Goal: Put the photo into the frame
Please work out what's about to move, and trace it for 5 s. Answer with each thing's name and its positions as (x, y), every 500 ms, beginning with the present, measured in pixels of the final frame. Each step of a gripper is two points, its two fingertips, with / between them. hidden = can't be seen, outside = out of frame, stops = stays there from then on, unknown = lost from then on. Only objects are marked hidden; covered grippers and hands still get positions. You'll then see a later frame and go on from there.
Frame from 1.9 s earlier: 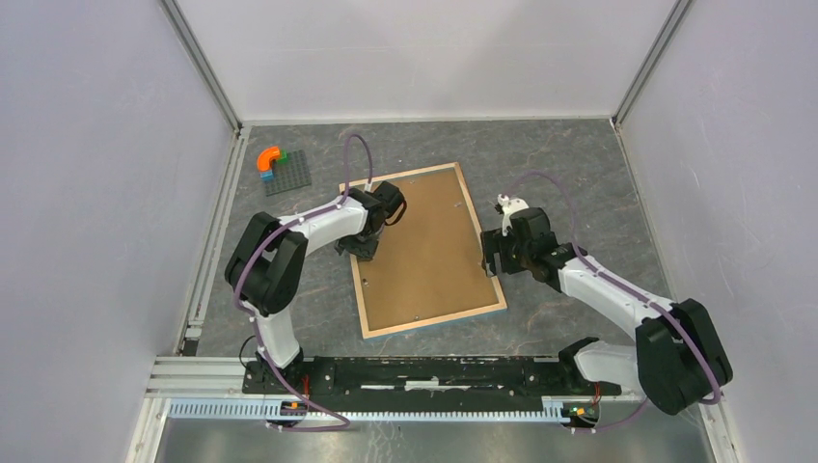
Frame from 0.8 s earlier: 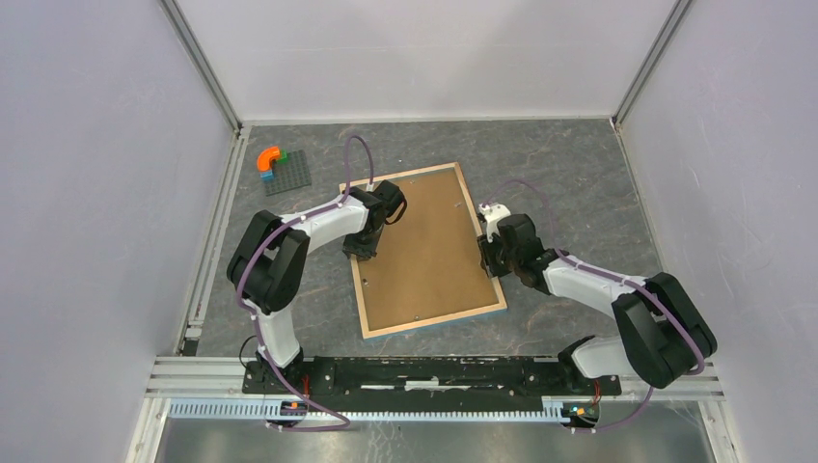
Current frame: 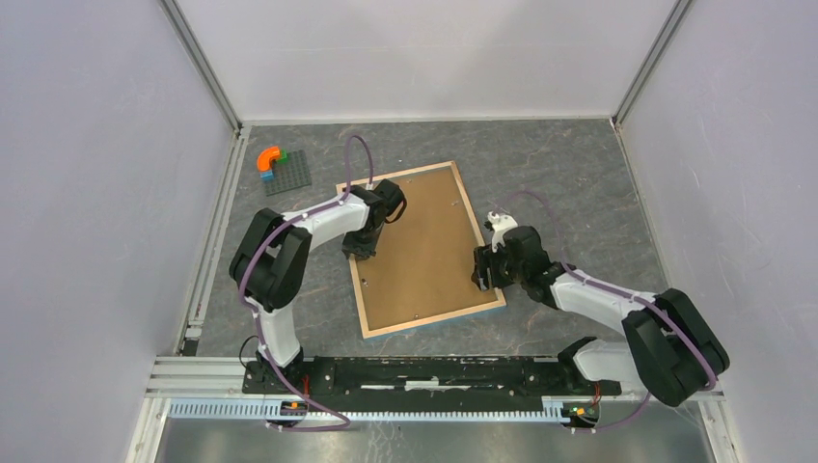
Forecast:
robot's right gripper: (472, 278)/(493, 270) (474, 257)/(504, 250) (475, 214)/(503, 208) (462, 201)/(489, 200) (461, 201)/(480, 203) (467, 204)/(476, 204) (467, 203)/(475, 202) (467, 204)/(473, 201) (464, 205)/(476, 200) (472, 202)/(472, 202) (467, 236)/(482, 231)

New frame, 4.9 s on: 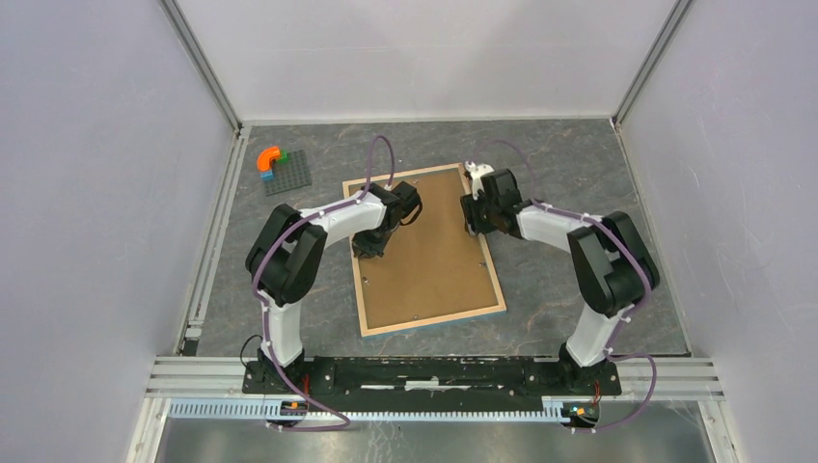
blue picture frame with balloon photo: (418, 246) (418, 253) (417, 256) (417, 256) (417, 253) (423, 252) (433, 255) stops
robot's left gripper: (358, 256)/(360, 257) (367, 249)/(369, 250) (379, 231)/(402, 233) (379, 329)/(414, 328) (401, 341)/(434, 335) (383, 324)/(415, 311) (352, 289)/(371, 283) (354, 275)/(358, 274) stops
robot's right gripper: (467, 228)/(482, 222) (474, 276)/(489, 273) (472, 271)/(499, 263) (455, 196)/(482, 189) (431, 169)/(455, 161) (456, 188)/(479, 182) (497, 248)/(525, 246) (505, 260)/(535, 256) (509, 250)/(533, 246) (517, 244)/(529, 242) (526, 243)/(526, 243)

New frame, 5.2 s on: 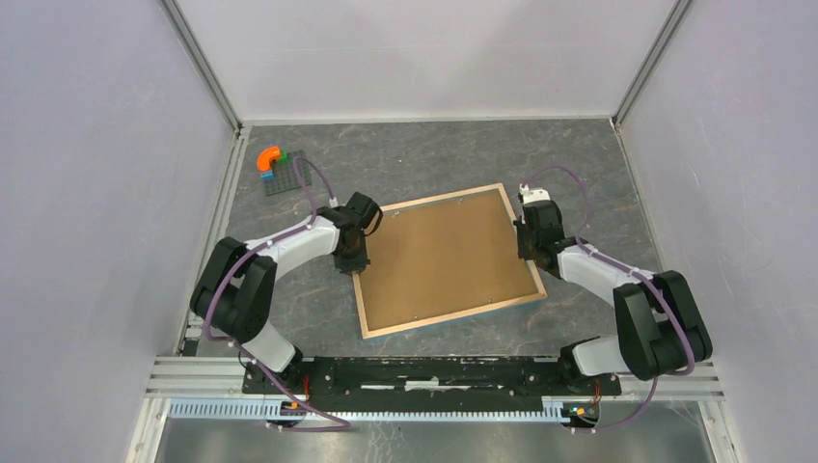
robot's right gripper: (525, 246)/(525, 246) (509, 249)/(536, 245) (475, 201)/(501, 198) (465, 213)/(491, 209) (470, 212)/(498, 206) (463, 209)/(483, 210) (456, 206)/(475, 207) (453, 208)/(474, 207) (409, 225)/(423, 227) (404, 215)/(415, 218) (395, 204)/(406, 207)

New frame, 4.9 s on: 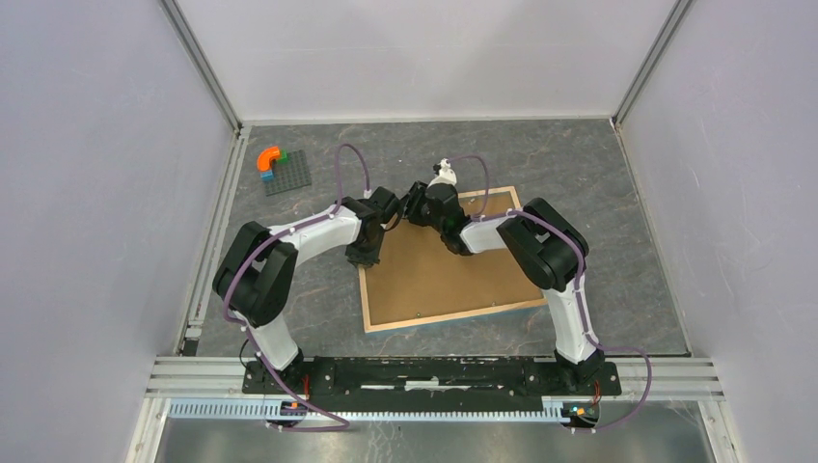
blue picture frame with balloon photo: (446, 256) (449, 258) (449, 258) (449, 258) (449, 258) (449, 259) (444, 264) (430, 278) (424, 275) (420, 265) (413, 263)
robot's left gripper: (361, 266)/(365, 267) (362, 267)/(366, 268) (341, 241)/(373, 244) (401, 264)/(432, 283) (429, 300)/(456, 330) (435, 298)/(461, 328) (432, 299)/(458, 328) (435, 299)/(461, 330) (443, 320)/(463, 354) (434, 304)/(443, 320) (430, 295)/(433, 301)
robot's right gripper: (395, 204)/(406, 207) (414, 212)/(439, 208) (499, 269)/(531, 262) (520, 278)/(542, 297) (519, 289)/(528, 305) (521, 294)/(534, 310) (526, 309)/(535, 321) (524, 310)/(524, 310) (519, 302)/(519, 302) (516, 292)/(516, 292) (519, 249)/(534, 276)

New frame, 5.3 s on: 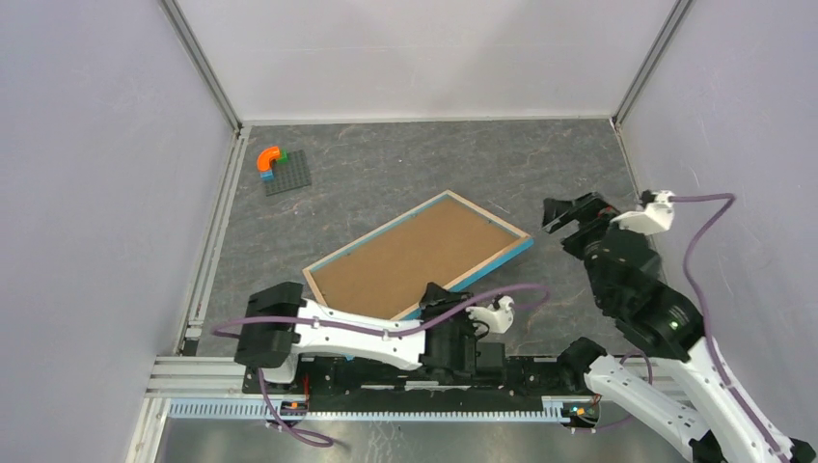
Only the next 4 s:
blue picture frame with balloon photo: (409, 262) (452, 234) (405, 208) (444, 231) (441, 240) (438, 247) stops
robot's left gripper: (432, 283)/(436, 290) (454, 224)/(462, 231) (401, 176)/(409, 174) (395, 229)/(400, 224) (380, 245)/(385, 241) (370, 257)/(379, 250) (347, 246)/(372, 237) (267, 148)/(304, 151) (220, 154)/(256, 162)
robot's right gripper: (548, 198)/(580, 219) (606, 197)/(636, 219) (595, 205)/(626, 226) (584, 211)/(616, 231) (579, 214)/(611, 233) (562, 214)/(596, 229) (554, 208)/(596, 215) (561, 194)/(609, 189) (586, 187)/(633, 177)

